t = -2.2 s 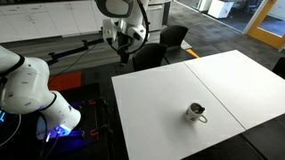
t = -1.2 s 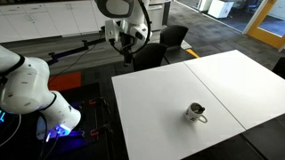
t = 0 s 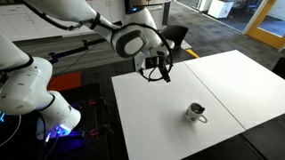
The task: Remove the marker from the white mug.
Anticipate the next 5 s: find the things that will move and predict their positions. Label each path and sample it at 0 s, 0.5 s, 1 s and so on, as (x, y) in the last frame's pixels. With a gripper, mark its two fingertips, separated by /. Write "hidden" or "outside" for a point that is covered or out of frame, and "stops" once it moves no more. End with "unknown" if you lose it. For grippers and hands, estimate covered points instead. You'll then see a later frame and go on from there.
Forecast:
gripper: (169, 80)/(164, 70) (184, 89)/(181, 77) (186, 95)/(184, 83) (187, 99)/(185, 87) (192, 104)/(190, 92) (196, 105)/(192, 93) (196, 105)/(192, 93) (198, 107)/(195, 95) (202, 110)/(199, 98) (202, 110)/(201, 99) (203, 112)/(201, 100)

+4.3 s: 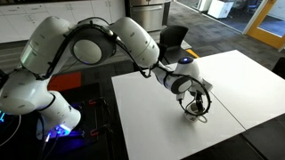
gripper: (202, 110)/(200, 98) (203, 112)/(201, 100) (203, 110)/(202, 101) (202, 111)/(201, 104) (198, 112)/(197, 104) (196, 111)/(195, 104) (196, 112)/(195, 104) (196, 112)/(195, 105) (197, 113)/(196, 106) (199, 113)/(197, 106) (198, 112)/(198, 109)

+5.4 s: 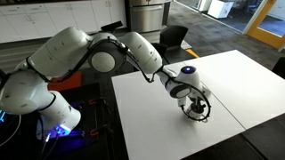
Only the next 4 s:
black marker: (198, 112) (202, 109) (204, 102) (203, 92) (192, 87) (180, 83) (169, 79) (159, 82) (154, 87)
gripper: (200, 110)/(199, 108) (204, 108)/(203, 106) (207, 103)/(206, 100) (207, 91)/(206, 89) (193, 80)/(192, 78) (184, 80)/(183, 79) (172, 78)/(171, 76) (161, 82)/(159, 80) (157, 88)/(155, 87)

